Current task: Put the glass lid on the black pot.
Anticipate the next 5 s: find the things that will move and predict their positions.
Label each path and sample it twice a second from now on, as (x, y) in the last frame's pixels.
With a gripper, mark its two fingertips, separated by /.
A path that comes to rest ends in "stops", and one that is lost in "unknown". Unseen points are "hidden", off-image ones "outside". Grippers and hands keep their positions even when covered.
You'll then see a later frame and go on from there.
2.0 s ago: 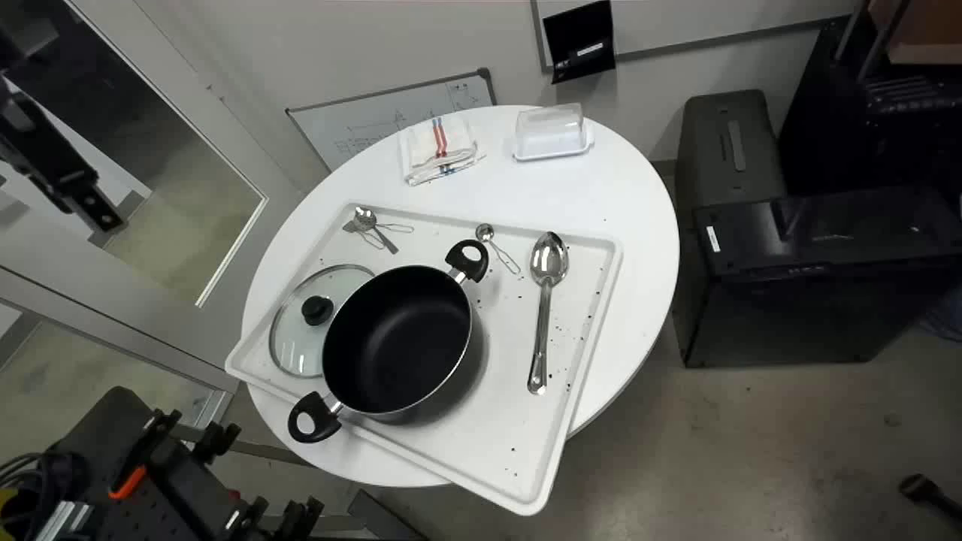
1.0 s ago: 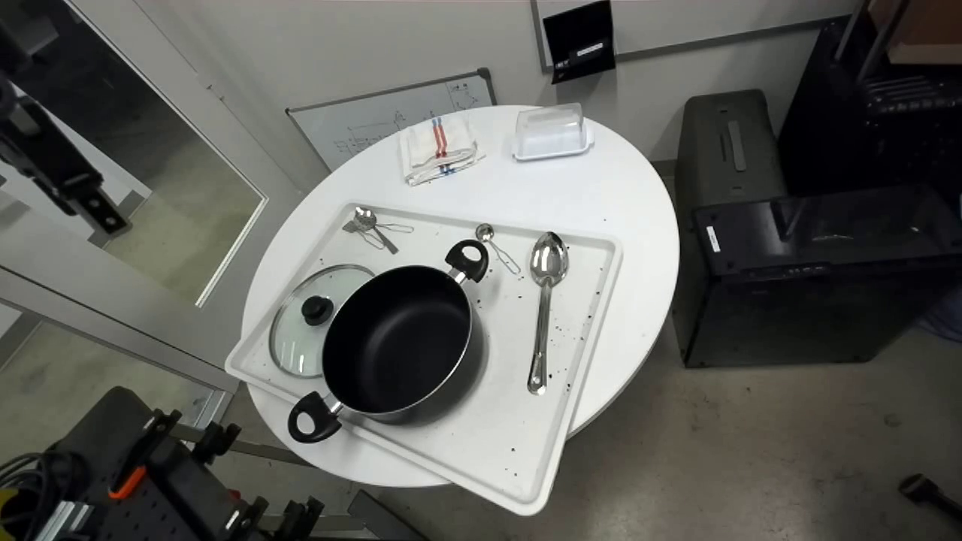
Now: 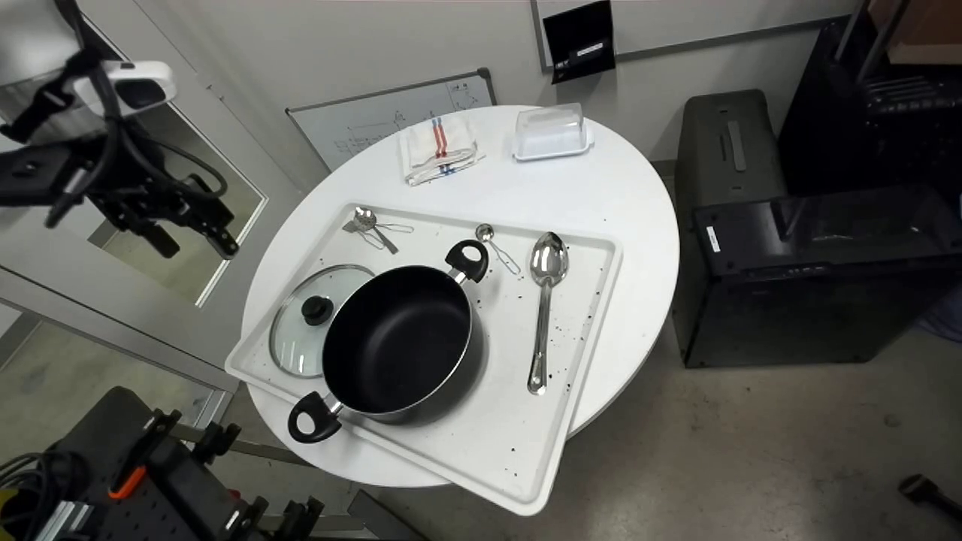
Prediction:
gripper: (234, 255)/(179, 254) (269, 281)/(216, 285) (299, 292)/(251, 303) (313, 293)/(269, 308) (326, 296)/(284, 313) (333, 297)/(293, 314) (336, 296)/(296, 314) (335, 296)/(296, 314) (336, 299)/(296, 317) (331, 307)/(306, 318) (329, 307)/(308, 317)

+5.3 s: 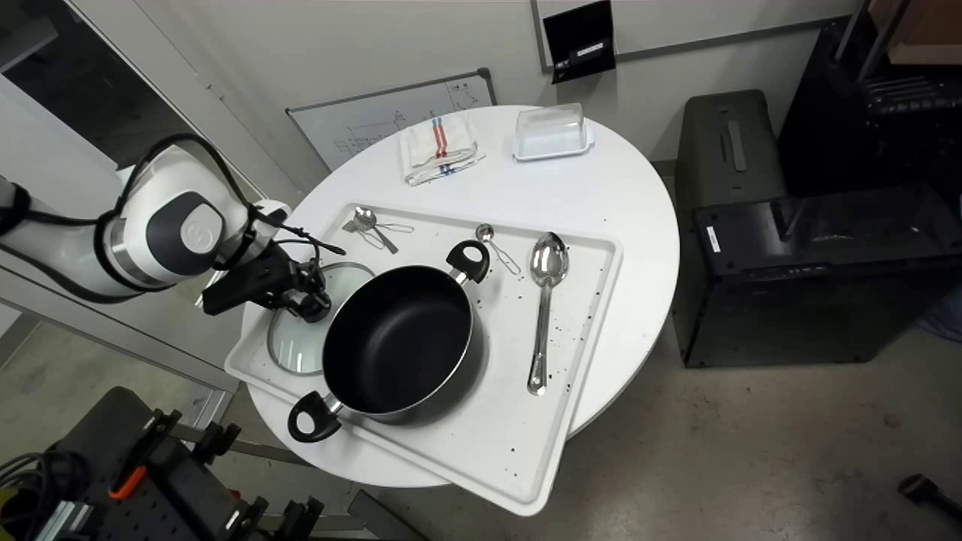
glass lid with black knob: (323, 317) (316, 302) (304, 280) (303, 268) (303, 257) (307, 250) (330, 261) (353, 271) (367, 294) (379, 317) (386, 334)
gripper: (326, 305)/(305, 315) (320, 291)/(298, 300) (305, 268)/(284, 278) (303, 255)/(281, 265) (301, 241)/(278, 252) (305, 231)/(282, 242) (328, 235)/(304, 246) (357, 250)/(330, 262) (370, 278)/(342, 289) (385, 299)/(356, 308) (391, 320)/(361, 329)

